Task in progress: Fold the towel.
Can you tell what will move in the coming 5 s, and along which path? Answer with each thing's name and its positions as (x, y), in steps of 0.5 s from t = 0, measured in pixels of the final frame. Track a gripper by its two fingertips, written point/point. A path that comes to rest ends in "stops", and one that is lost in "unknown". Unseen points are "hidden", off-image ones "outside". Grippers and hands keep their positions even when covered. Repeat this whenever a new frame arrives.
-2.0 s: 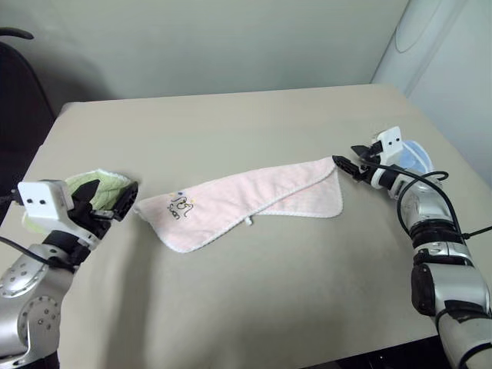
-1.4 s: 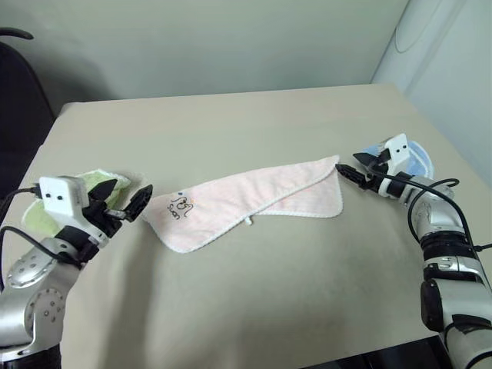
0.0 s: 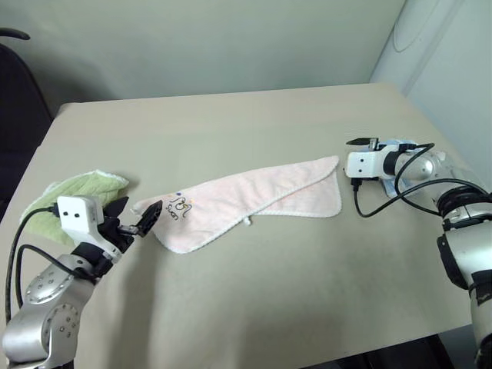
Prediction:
pink towel: (241, 199) (241, 199) (241, 199) (241, 199) (241, 198) (246, 177) (254, 145) (251, 128) (265, 205) (242, 201) (245, 199)
left gripper: (128, 197)/(161, 201) (133, 195)/(166, 199) (140, 210)/(168, 234) (173, 225)/(181, 259) (187, 237)/(189, 254) (174, 184)/(177, 188) (156, 89)/(159, 92) (141, 140)/(143, 142) (158, 246)/(161, 249) (152, 207)/(155, 209) (152, 206)/(166, 214)
right gripper: (346, 143)/(345, 170) (332, 152)/(332, 173) (326, 158)/(327, 165) (325, 163)/(326, 166) (328, 165)/(328, 168) (339, 145)/(340, 148) (358, 112)/(359, 115) (387, 101)/(387, 104) (377, 191)/(374, 196) (332, 160)/(332, 162) (322, 155)/(323, 161)

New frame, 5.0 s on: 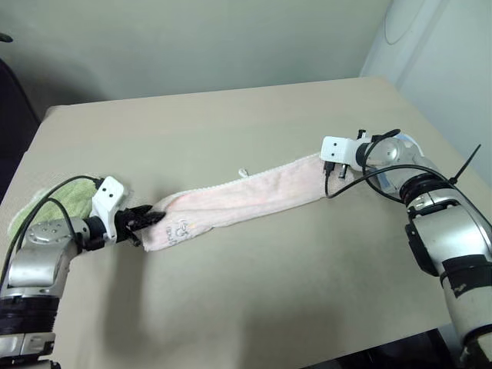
pink towel: (245, 199) (246, 199) (246, 199) (243, 200) (248, 198) (259, 193) (248, 201) (248, 201) (251, 201) (256, 200) (258, 200)
left gripper: (152, 206)/(166, 214) (120, 178)/(148, 191) (185, 211)/(202, 238) (202, 217)/(218, 245) (199, 218)/(215, 247) (196, 217)/(213, 244) (188, 215)/(208, 241) (155, 208)/(177, 212) (167, 215)/(182, 213) (184, 216)/(193, 214) (198, 219)/(200, 218)
right gripper: (322, 155)/(323, 161) (357, 128)/(339, 142) (355, 177)/(347, 169) (338, 181)/(327, 167) (325, 169)/(322, 165) (320, 151)/(318, 148) (281, 194)/(274, 208) (286, 161)/(284, 164) (281, 162)/(279, 163) (281, 150)/(279, 152) (281, 140)/(278, 141)

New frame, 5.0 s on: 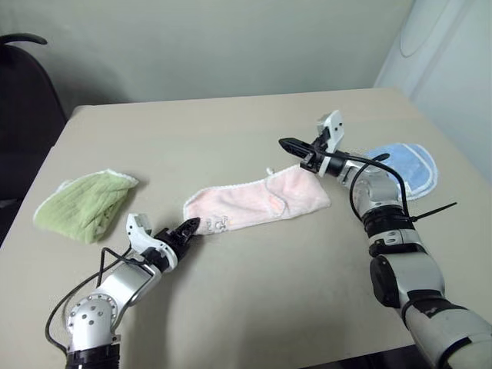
pink towel: (258, 200) (263, 197) (268, 194) (273, 191) (271, 191) (273, 194) (275, 194) (280, 194) (291, 192) (226, 193) (116, 195)
left gripper: (198, 219)/(200, 218) (235, 211)/(238, 209) (273, 203)/(276, 200) (311, 193)/(313, 191) (248, 160)/(250, 157) (260, 195)/(262, 193) (230, 177)/(233, 175) (261, 196)/(264, 192) (280, 200)/(283, 197) (217, 201)/(220, 199) (111, 208)/(114, 204)
right gripper: (281, 140)/(278, 141) (296, 141)/(294, 142) (312, 142)/(310, 143) (320, 142)/(317, 144) (307, 142)/(304, 144) (275, 191)/(273, 193) (295, 167)/(293, 169) (297, 162)/(296, 163) (296, 161)/(295, 162) (303, 149)/(301, 151) (312, 134)/(311, 136)

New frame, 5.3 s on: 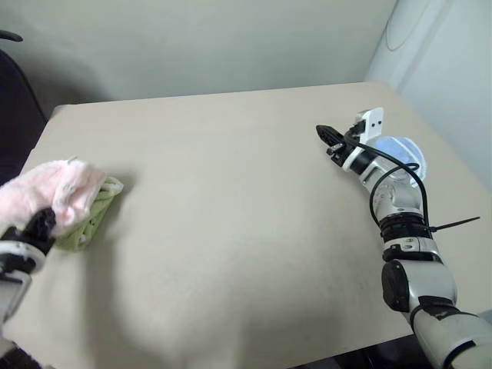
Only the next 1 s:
pink towel: (49, 197) (49, 207) (61, 200)
left gripper: (48, 211)/(51, 208) (56, 231)/(59, 224) (73, 207)/(103, 208)
right gripper: (317, 125)/(316, 128) (314, 125)/(312, 127) (307, 139)/(305, 142)

